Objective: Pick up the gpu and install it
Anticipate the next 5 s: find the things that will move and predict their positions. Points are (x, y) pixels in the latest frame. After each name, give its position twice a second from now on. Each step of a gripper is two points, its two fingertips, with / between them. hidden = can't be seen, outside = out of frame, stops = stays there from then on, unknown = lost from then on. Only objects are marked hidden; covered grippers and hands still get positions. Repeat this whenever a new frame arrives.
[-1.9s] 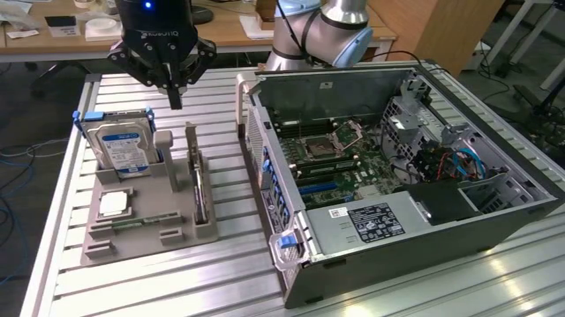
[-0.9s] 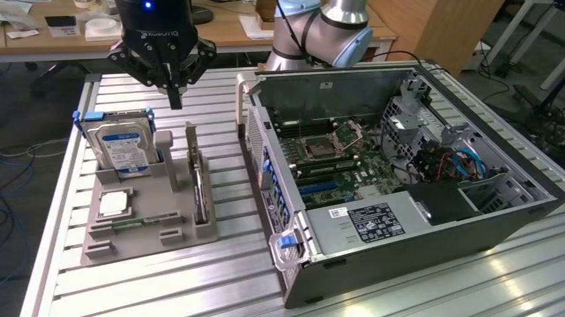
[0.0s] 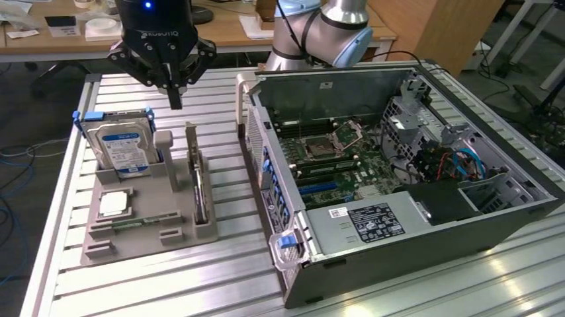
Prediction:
gripper: (177, 106)/(176, 106) (183, 106)/(169, 107) (190, 104)/(162, 106) (195, 104)/(156, 107) (195, 108)/(156, 111) (195, 114)/(156, 117) (196, 120)/(157, 123) (197, 125)/(158, 129) (198, 131)/(159, 135) (198, 137)/(160, 141) (199, 143)/(161, 147)

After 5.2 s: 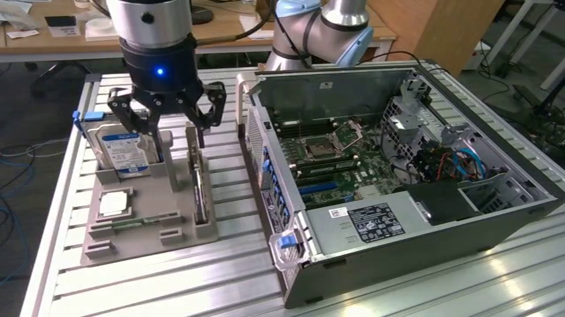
gripper: (200, 147)/(162, 151) (201, 151)/(163, 155) (201, 155)/(164, 159) (201, 157)/(165, 162) (203, 161)/(166, 165) (207, 164)/(171, 168) (207, 168)/(172, 172) (208, 171)/(174, 175) (210, 174)/(176, 177) (211, 177)/(178, 180) (212, 180)/(179, 184)

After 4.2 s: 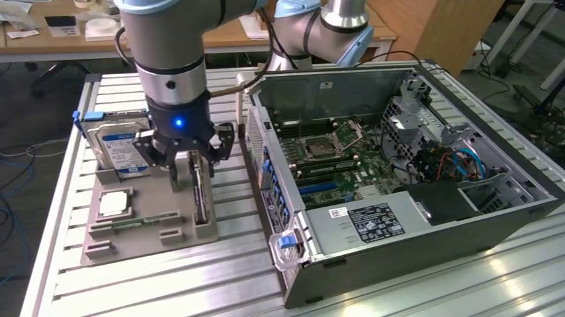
gripper: (210, 175)/(177, 179) (212, 178)/(179, 182) (212, 182)/(179, 185) (212, 185)/(180, 188) (212, 187)/(181, 191) (213, 190)/(181, 193) (213, 192)/(182, 196) (213, 192)/(182, 196) (209, 194)/(186, 197) stops

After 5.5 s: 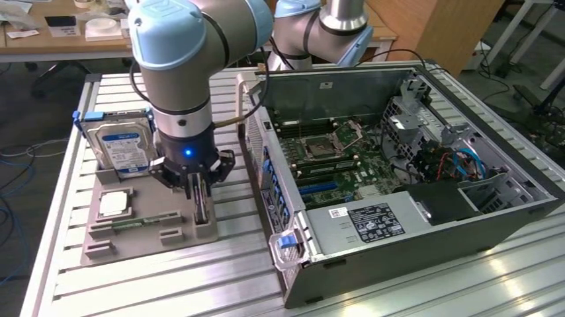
gripper: (207, 193)/(189, 196) (207, 192)/(189, 195) (204, 193)/(193, 194) (204, 193)/(194, 194) (205, 193)/(194, 194) (205, 193)/(194, 194) (204, 192)/(194, 193) (204, 190)/(194, 191) (204, 186)/(193, 187) stops

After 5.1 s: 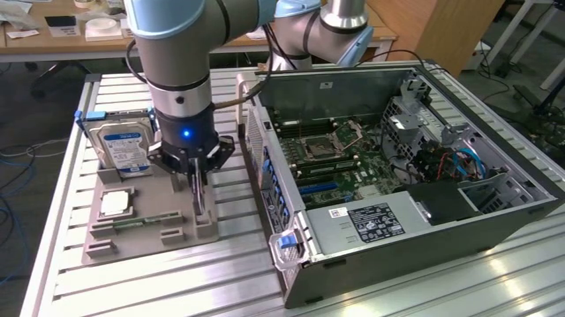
graphics card: (196, 172) (195, 169) (195, 167) (194, 165) (194, 163) (194, 161) (194, 159) (193, 156) (193, 153) (192, 149) (191, 145)
gripper: (203, 182)/(192, 183) (203, 179)/(192, 180) (202, 177)/(191, 178) (202, 175)/(191, 176) (202, 173)/(191, 174) (202, 171)/(190, 173) (201, 169)/(190, 170) (201, 167)/(190, 168) (201, 163)/(189, 164) (200, 159)/(188, 160) (198, 155)/(187, 156)

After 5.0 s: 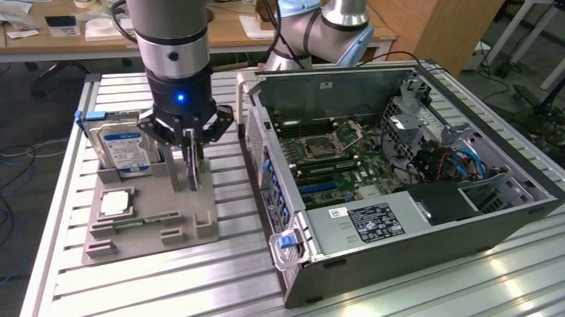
graphics card: (191, 145) (191, 144) (191, 143) (190, 139) (188, 131) (187, 120) (185, 109) (182, 96) (181, 92) stops
gripper: (198, 155)/(187, 156) (198, 154)/(186, 155) (198, 154)/(186, 154) (197, 149)/(185, 150) (196, 139)/(183, 140) (194, 129)/(181, 129) (192, 117)/(179, 118) (190, 106)/(177, 106) stops

